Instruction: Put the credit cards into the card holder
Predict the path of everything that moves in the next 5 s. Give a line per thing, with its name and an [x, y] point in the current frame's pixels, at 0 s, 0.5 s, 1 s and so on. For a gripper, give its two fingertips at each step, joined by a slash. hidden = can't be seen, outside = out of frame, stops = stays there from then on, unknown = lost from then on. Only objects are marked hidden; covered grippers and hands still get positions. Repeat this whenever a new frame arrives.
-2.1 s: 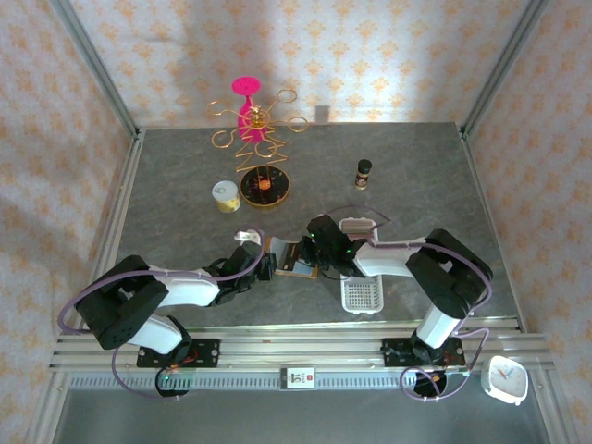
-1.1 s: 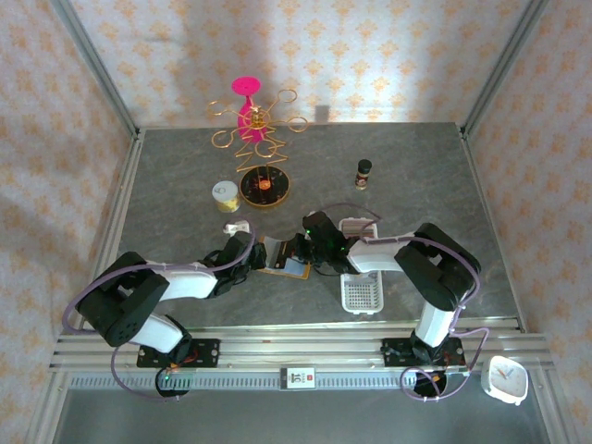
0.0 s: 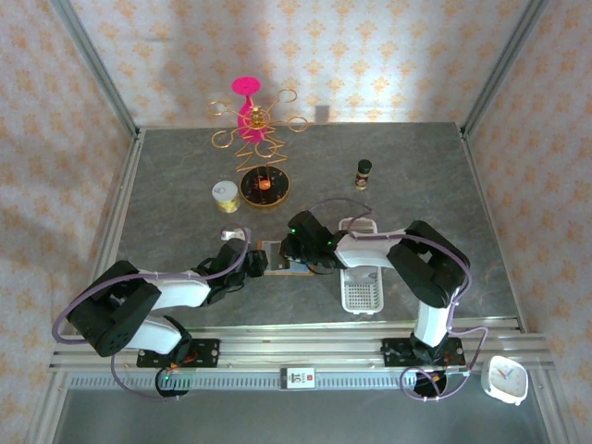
robot's right gripper: [283, 250]/[288, 251] [282, 248]/[286, 249] [284, 253]/[284, 253] [276, 253]/[276, 253] [284, 239]/[284, 239] [302, 227]/[323, 231] [293, 253]/[305, 255] [295, 254]/[307, 256] [295, 256]/[308, 258] [291, 255]/[303, 258] [284, 253]/[296, 257]

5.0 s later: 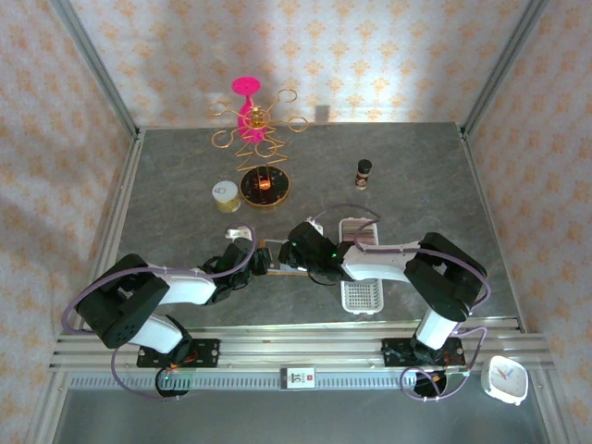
robot's left gripper: [259, 254]/[267, 253] [259, 254]/[267, 253] [258, 255]/[266, 254] [258, 255]/[266, 254] [258, 255]/[266, 254] [258, 256]/[265, 255] [256, 257]/[263, 256] [254, 257]/[262, 255] [242, 250]/[252, 247] [235, 252]/[252, 247] [254, 254]/[271, 252]
robot's right gripper: [284, 253]/[296, 257] [276, 253]/[288, 257] [268, 244]/[279, 250] [288, 247]/[301, 252] [288, 251]/[303, 256] [273, 252]/[288, 257] [265, 250]/[279, 256] [257, 244]/[270, 251] [256, 243]/[275, 254] [259, 227]/[279, 232] [321, 256]/[341, 227]

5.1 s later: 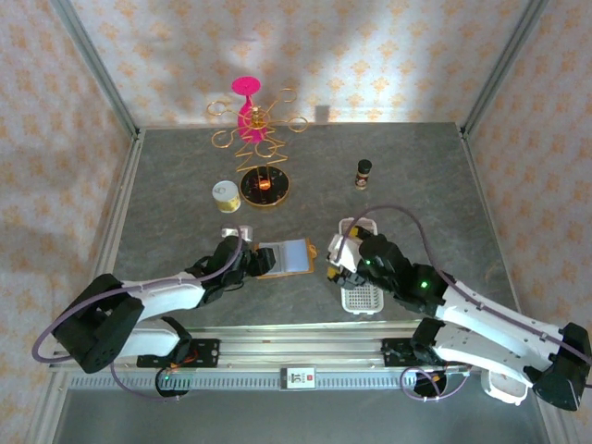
robot's right gripper: [332, 265]/[349, 235] [366, 279]/[371, 248] [363, 272]/[365, 243] [358, 276]/[359, 244] [357, 273]/[356, 248] [358, 267]/[357, 251] [358, 263]/[358, 253] [357, 273]/[356, 248] [356, 267]/[355, 257] [356, 263]/[356, 255] [359, 262]/[359, 260]

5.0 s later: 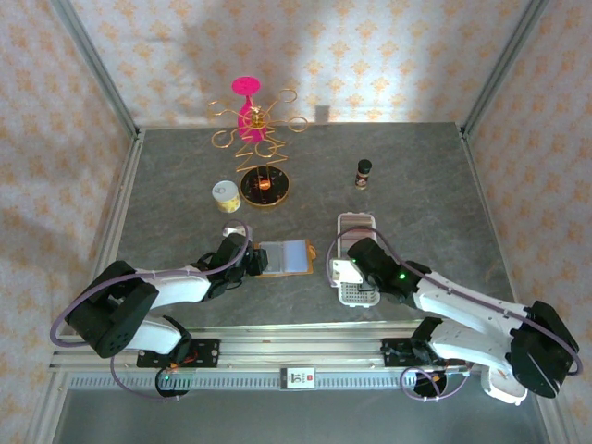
robot's right gripper: [359, 262]/[359, 260] [351, 257]/[351, 257] [311, 237]/[311, 237] [295, 248]/[295, 248] [292, 247]/[292, 247] [291, 246]/[292, 246] [291, 250]/[291, 250] [292, 254]/[292, 254] stops

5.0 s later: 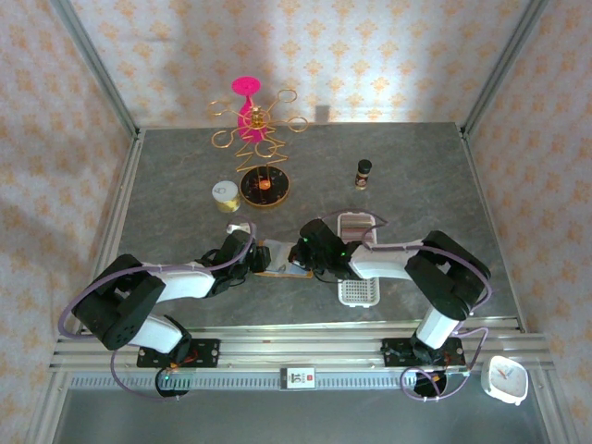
silver credit card: [284, 256] [282, 257] [280, 258] [277, 258] [277, 259] [278, 259] [279, 260] [276, 261] [269, 262] stops
robot's left gripper: [259, 254]/[268, 253] [259, 254]/[268, 253] [259, 254]/[270, 253] [259, 253]/[271, 252] [259, 253]/[269, 251] [260, 253]/[266, 251] [264, 253]/[264, 253] [264, 256]/[264, 256] [255, 257]/[256, 257] [252, 258]/[252, 258] [251, 257]/[251, 257]
robot's right gripper: [292, 257]/[292, 257] [291, 257]/[291, 257] [286, 256]/[286, 256] [285, 257]/[285, 257] [280, 255]/[280, 255] [279, 256]/[280, 256] [280, 254]/[285, 256] [290, 254]/[301, 256] [305, 250]/[317, 251] [313, 253]/[324, 253] [316, 253]/[326, 253]

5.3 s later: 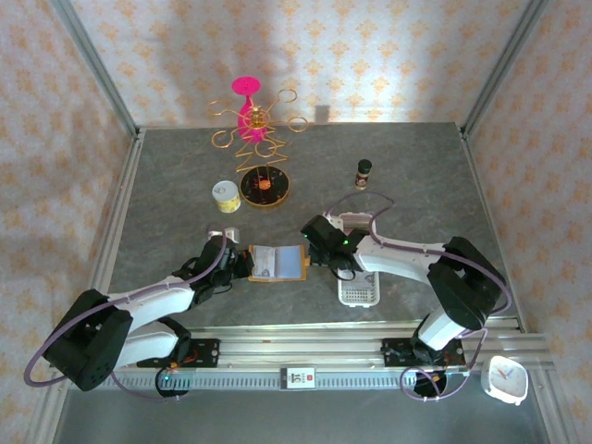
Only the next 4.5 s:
orange card holder: [278, 264] [283, 264] [288, 264] [293, 264] [294, 264] [290, 265] [285, 266] [281, 268] stops
robot's left gripper: [250, 258]/[251, 257] [250, 259]/[250, 259] [261, 255]/[261, 255] [294, 255]/[294, 255] [302, 258]/[303, 258] [291, 260]/[291, 260] [285, 263]/[285, 263] [278, 266]/[278, 266] [269, 262]/[270, 262] [264, 271]/[264, 271]
robot's right gripper: [318, 253]/[323, 253] [316, 254]/[318, 254] [312, 256]/[312, 256] [311, 258]/[311, 258] [313, 258]/[317, 259] [312, 257]/[318, 258] [314, 257]/[316, 257] [310, 261]/[311, 261] [304, 263]/[308, 263] [301, 262]/[308, 263]

